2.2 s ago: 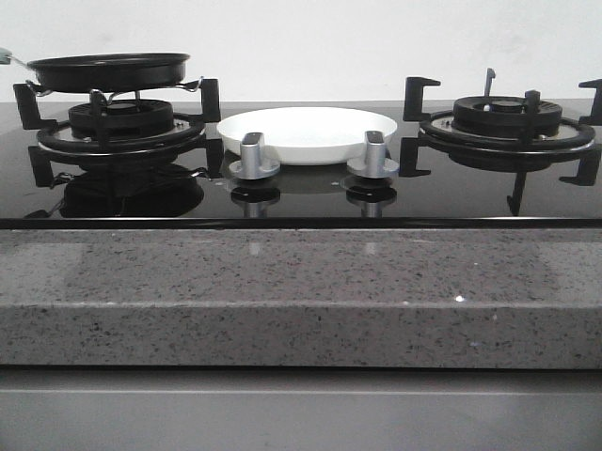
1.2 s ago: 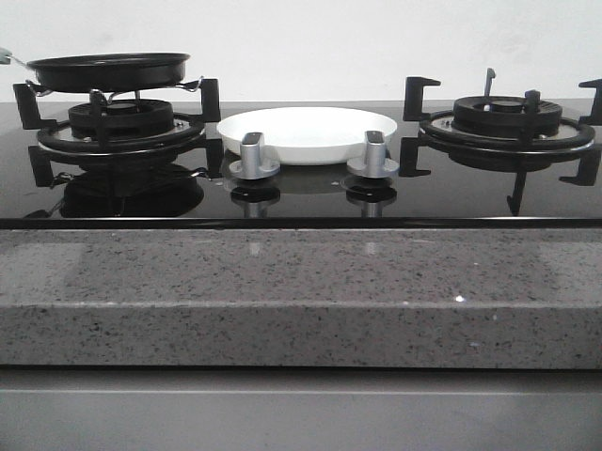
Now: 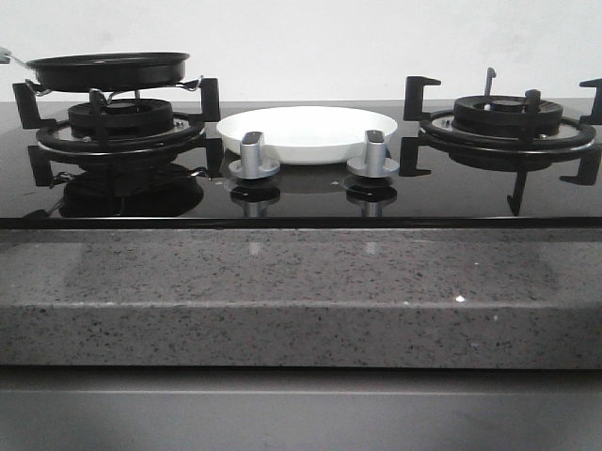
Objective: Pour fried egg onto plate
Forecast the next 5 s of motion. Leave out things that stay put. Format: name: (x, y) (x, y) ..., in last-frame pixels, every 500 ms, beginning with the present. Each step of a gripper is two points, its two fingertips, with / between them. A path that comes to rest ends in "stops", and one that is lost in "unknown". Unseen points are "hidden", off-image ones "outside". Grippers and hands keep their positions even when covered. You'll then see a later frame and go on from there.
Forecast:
white plate: (307, 135) (307, 135) (307, 135) (307, 135) (307, 135) (307, 135) (307, 135) (309, 133) (306, 83) (279, 41) (292, 88)
robot's right gripper: outside outside outside outside (415, 45)/(465, 53) (382, 94)/(425, 99) (382, 125)/(417, 128) (389, 123)/(394, 124) (380, 74)/(382, 74) (375, 4)/(378, 5) (403, 89)/(406, 89)

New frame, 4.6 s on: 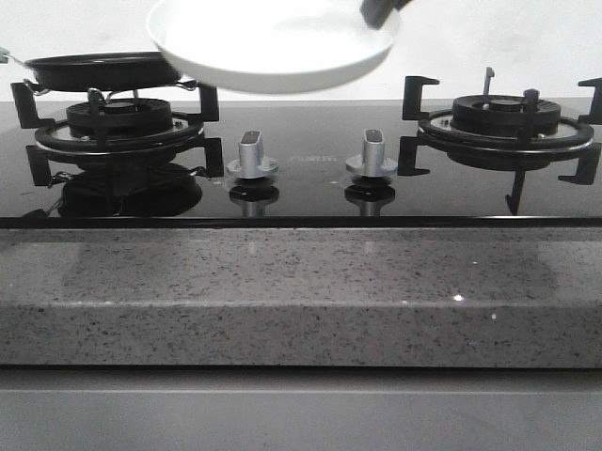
white plate: (274, 36) (296, 98) (306, 124) stops
black frying pan: (106, 71) (106, 71) (106, 71) (106, 71) (106, 71) (106, 71) (110, 69) (112, 63) (107, 29) (169, 2) (226, 4)
fried egg: hidden hidden hidden hidden hidden hidden hidden (110, 63) (104, 26) (178, 4) (231, 11)
robot's right gripper: (377, 16)/(380, 17) (403, 89)/(406, 90) stops

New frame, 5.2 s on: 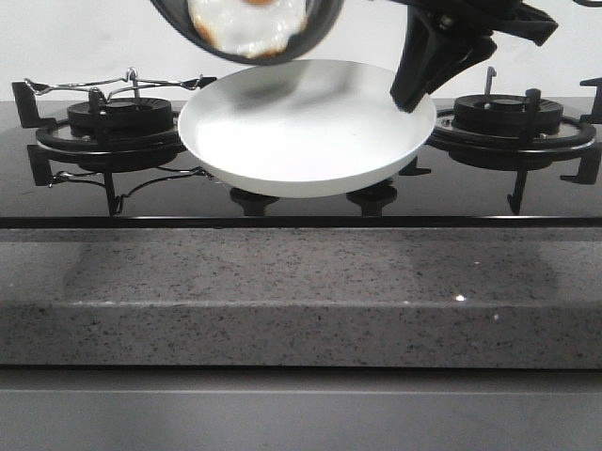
white plate: (307, 129) (307, 129) (307, 130) (307, 130) (307, 131) (307, 131) (307, 131) (307, 131) (307, 131) (306, 128) (302, 103)
black frying pan: (243, 5) (251, 12) (245, 7) (239, 3) (198, 0) (126, 9) (107, 45) (103, 63) (102, 67) stops
fried egg: (247, 13) (259, 37) (261, 79) (264, 121) (266, 149) (266, 149) (266, 149) (266, 149) (266, 149) (266, 147) (262, 123)

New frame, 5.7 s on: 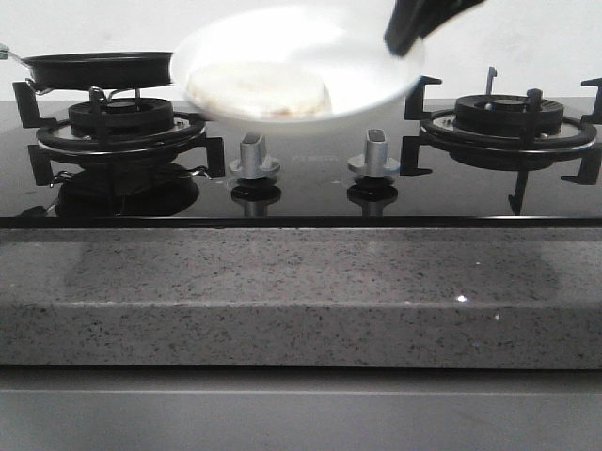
white plate: (297, 70) (300, 96) (303, 119) (305, 125) (307, 132) stops
fried egg: (258, 91) (262, 106) (266, 120) (269, 127) (272, 133) stops
robot's right gripper: (399, 37)/(402, 37) (390, 59)/(392, 60) (384, 116)/(386, 117) (377, 110)/(402, 121) outside outside outside outside outside stops

